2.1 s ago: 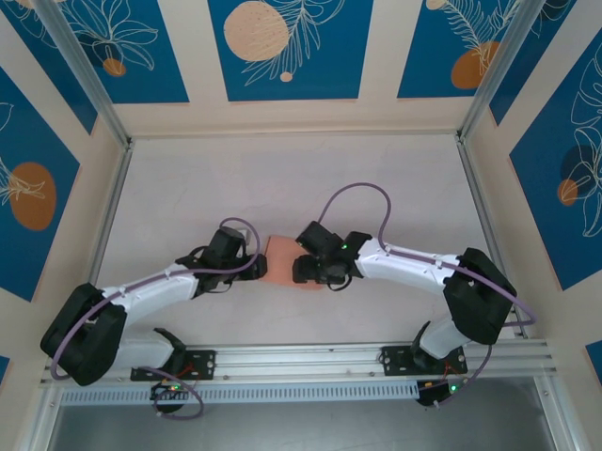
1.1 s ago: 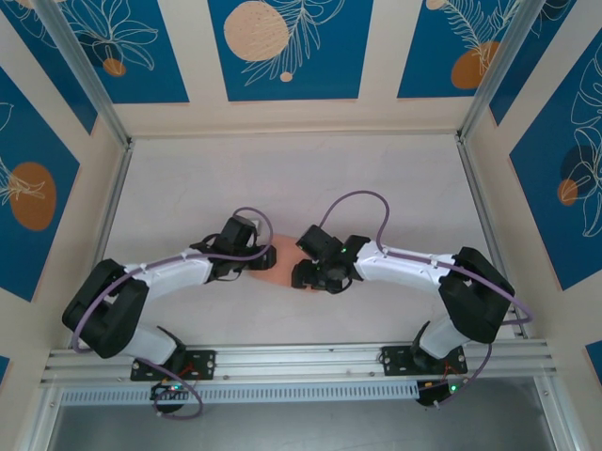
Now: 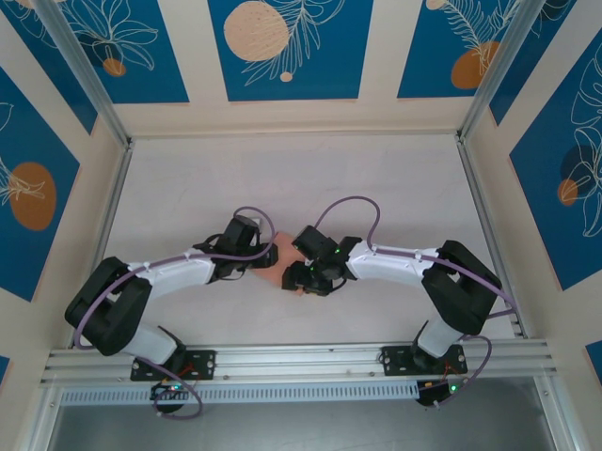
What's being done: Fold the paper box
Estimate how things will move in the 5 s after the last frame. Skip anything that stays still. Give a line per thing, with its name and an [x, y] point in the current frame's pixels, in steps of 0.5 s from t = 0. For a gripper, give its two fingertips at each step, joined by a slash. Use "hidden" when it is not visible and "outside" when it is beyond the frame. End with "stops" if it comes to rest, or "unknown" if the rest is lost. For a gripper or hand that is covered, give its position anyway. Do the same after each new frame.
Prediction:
robot's left gripper: [260, 254]/[275, 254] [262, 254]/[277, 253] [263, 253]/[277, 253] [265, 254]/[278, 254] [264, 260]/[276, 259] [265, 262]/[277, 261] [257, 260]/[277, 259] [254, 267]/[276, 268] [260, 276]/[281, 279] stops
robot's right gripper: [287, 287]/[306, 290] [283, 288]/[303, 293] [283, 289]/[302, 294] [289, 292]/[311, 295] [296, 291]/[314, 293] [302, 284]/[317, 287] [315, 275]/[333, 278] [317, 259]/[338, 263] [312, 270]/[330, 272] stops

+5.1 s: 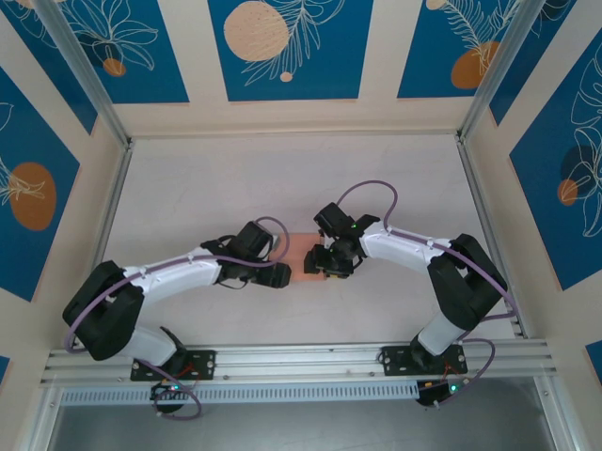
pink paper box: [296, 257] [296, 256] [296, 254] [294, 246] [293, 240] stops
robot's left gripper: [263, 273]/[286, 278] [269, 275]/[287, 280] [271, 277]/[284, 280] [265, 252]/[287, 256] [264, 225]/[289, 231] [269, 225]/[290, 231] stops
robot's right gripper: [310, 272]/[327, 274] [308, 271]/[325, 273] [309, 270]/[325, 272] [307, 260]/[323, 262] [305, 256]/[322, 258] [304, 255]/[322, 257] [303, 264]/[320, 266] [300, 265]/[313, 267] [308, 269]/[321, 269] [306, 251]/[327, 251] [291, 256]/[319, 257]

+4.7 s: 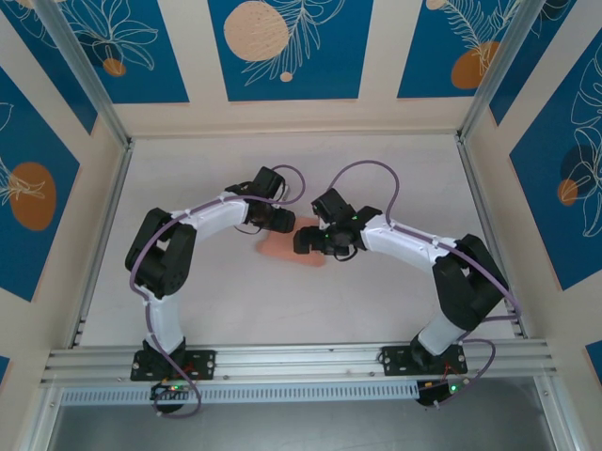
pink paper box: [293, 241] [292, 241] [292, 241] [292, 241] [293, 241] [293, 241] [294, 243] [293, 246] [291, 249] [289, 252] [286, 253]
robot's left gripper: [273, 223]/[289, 226] [274, 223]/[289, 226] [274, 223]/[289, 226] [269, 223]/[289, 225] [226, 218]/[252, 212] [225, 221]/[250, 213] [223, 220]/[248, 212] [221, 267]/[237, 258] [244, 281]/[256, 273] [222, 255]/[237, 246] [220, 228]/[238, 219]
robot's right gripper: [300, 247]/[326, 248] [289, 264]/[316, 265] [286, 268]/[311, 270] [291, 274]/[316, 262] [283, 272]/[299, 248] [287, 261]/[294, 248] [288, 249]/[289, 248] [287, 239]/[287, 238] [285, 248]/[286, 247] [274, 270]/[284, 258] [266, 265]/[285, 251]

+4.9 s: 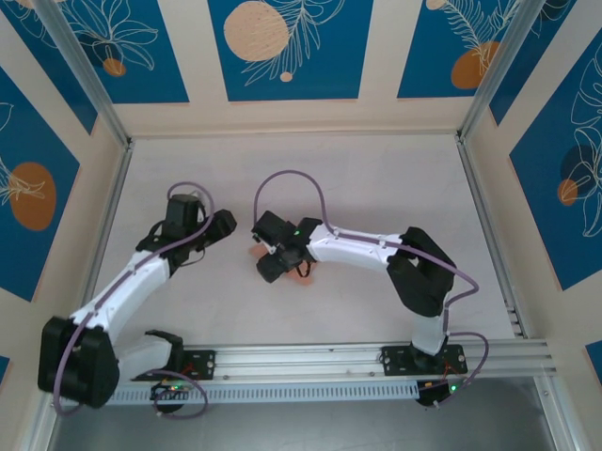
pink paper box: [286, 253] [287, 253] [285, 250] [284, 246] [281, 239] [280, 232] [280, 231] stops
robot's left gripper: [213, 230]/[231, 221] [242, 226]/[262, 222] [260, 239]/[275, 238] [263, 233]/[271, 231] [260, 231]/[265, 227] [260, 229]/[265, 225] [260, 233]/[264, 228] [265, 229]/[268, 224] [265, 224]/[269, 219] [277, 212]/[282, 208] [276, 220]/[279, 218]
robot's right gripper: [268, 271]/[286, 257] [301, 249]/[329, 252] [307, 263]/[330, 279] [293, 244]/[308, 260] [292, 240]/[305, 251] [294, 231]/[305, 240] [290, 207]/[299, 217] [285, 209]/[299, 222] [273, 207]/[290, 219] [279, 210]/[296, 228] [284, 216]/[300, 232]

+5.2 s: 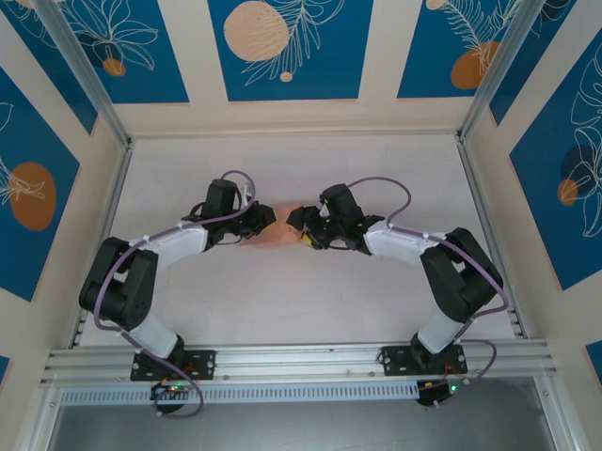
pink paper box: [277, 225] [279, 225] [291, 223] [299, 231] [300, 232] [299, 233] [298, 235] [299, 249] [302, 258] stops
robot's left gripper: [276, 221]/[279, 219] [265, 212]/[275, 208] [261, 218]/[277, 254] [274, 217]/[286, 253] [290, 225]/[297, 259] [291, 233]/[293, 247] [292, 232]/[294, 246] [296, 246]/[296, 260] [301, 248]/[301, 263] [302, 244]/[302, 264] [304, 232]/[304, 257]
robot's right gripper: [288, 223]/[299, 235] [294, 224]/[301, 233] [313, 216]/[318, 228] [319, 227]/[324, 239] [317, 226]/[321, 239] [316, 229]/[320, 242] [337, 218]/[345, 244] [351, 218]/[366, 237] [345, 225]/[364, 234] [340, 230]/[355, 236] [335, 235]/[349, 239]

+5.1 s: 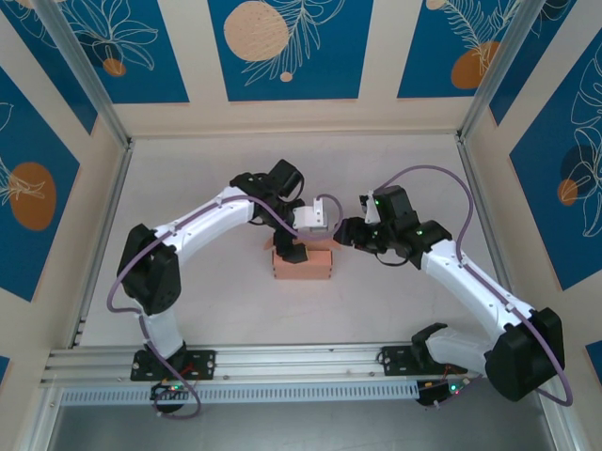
pink paper box: [303, 257] [303, 257] [301, 256] [297, 253] [296, 251] [296, 249] stops
robot's left gripper: [305, 226]/[305, 256] [297, 239]/[297, 270] [298, 238]/[299, 263] [298, 241]/[299, 263] [297, 241]/[298, 260] [297, 242]/[298, 259] [296, 242]/[297, 259] [295, 241]/[297, 260] [286, 235]/[289, 257] [281, 230]/[285, 252] [281, 231]/[285, 251]
robot's right gripper: [335, 234]/[349, 238] [333, 234]/[345, 237] [327, 237]/[336, 239] [326, 236]/[334, 238] [324, 233]/[336, 233] [321, 230]/[328, 230] stops

